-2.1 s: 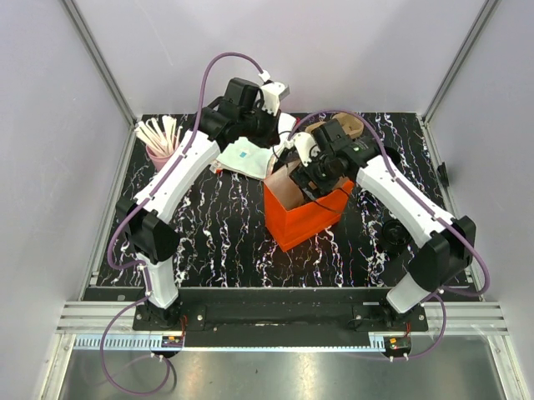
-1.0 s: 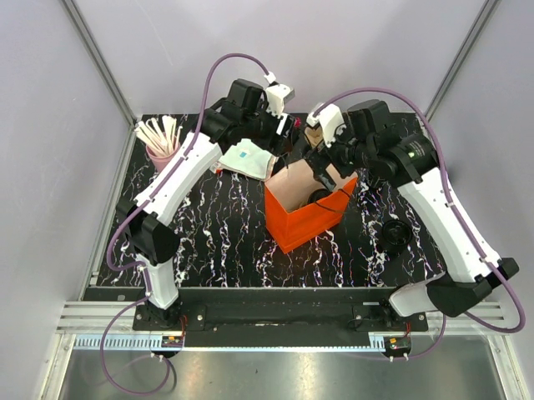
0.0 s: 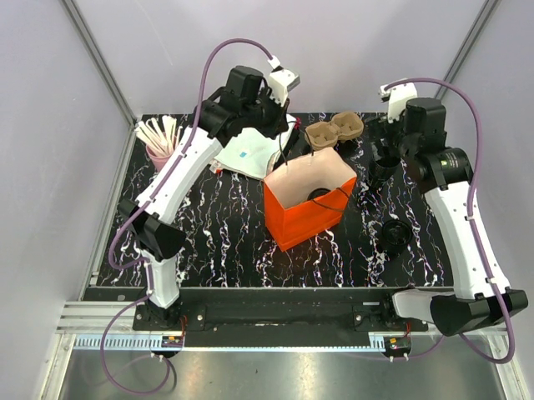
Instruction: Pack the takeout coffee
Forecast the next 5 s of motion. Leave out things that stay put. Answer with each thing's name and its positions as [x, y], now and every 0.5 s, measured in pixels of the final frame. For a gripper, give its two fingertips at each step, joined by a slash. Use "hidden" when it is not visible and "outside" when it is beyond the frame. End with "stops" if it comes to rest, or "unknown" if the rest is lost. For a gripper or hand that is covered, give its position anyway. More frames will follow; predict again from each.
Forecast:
robot's left gripper: [288, 127]/[288, 127] [293, 121]/[293, 121] [305, 119]/[306, 119] [250, 94]/[278, 113] [170, 115]/[201, 124] [160, 134]/[189, 141] [161, 141]/[185, 146] [160, 143]/[175, 147] [165, 146]/[171, 147] [167, 146]/[169, 146] [163, 135]/[164, 136]
robot's right gripper: [380, 141]/[415, 129] [403, 140]/[440, 135] [407, 140]/[443, 137] [389, 144]/[423, 139] [370, 150]/[399, 141] [363, 148]/[389, 135] [355, 159]/[378, 143] stops

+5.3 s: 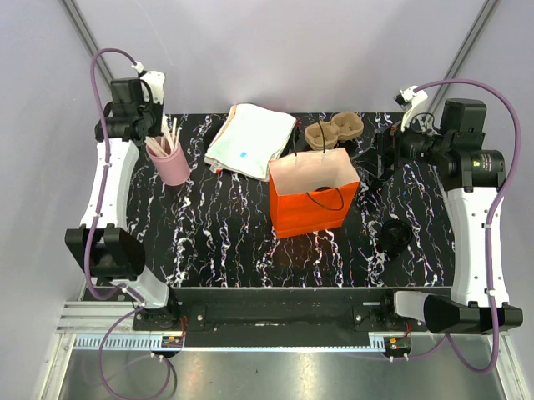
white wrapped straw: [153, 138] hidden [174, 114] [213, 123] [261, 144] [278, 158] [283, 161] hidden hidden hidden hidden
robot's left gripper: [155, 125]/[156, 125] [147, 126]/[148, 126] [150, 121]/[152, 122] [203, 119]/[204, 120] [246, 138]/[248, 140] [260, 151]/[261, 152] [281, 156]/[282, 157] [283, 160]/[286, 165] [274, 151]/[287, 169] [249, 130]/[274, 154] [186, 105]/[219, 118]
robot's right gripper: [354, 159]/[375, 144] [354, 159]/[375, 144] [355, 158]/[377, 143] [357, 155]/[380, 142] [358, 156]/[383, 143] [358, 155]/[383, 143] [358, 157]/[382, 144] [358, 158]/[382, 146] [358, 158]/[382, 146] [358, 158]/[382, 145] [361, 150]/[387, 136]

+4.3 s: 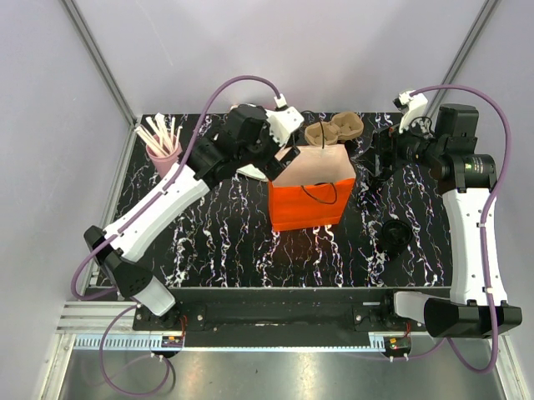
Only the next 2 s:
robot's left gripper: [262, 137]/[284, 163] [212, 113]/[242, 130] [142, 105]/[177, 109] [105, 99]/[145, 98] [79, 89]/[126, 87]
robot's right gripper: [358, 158]/[382, 146] [360, 153]/[385, 139] [372, 138]/[402, 124] [393, 114]/[430, 103] [399, 106]/[439, 95]

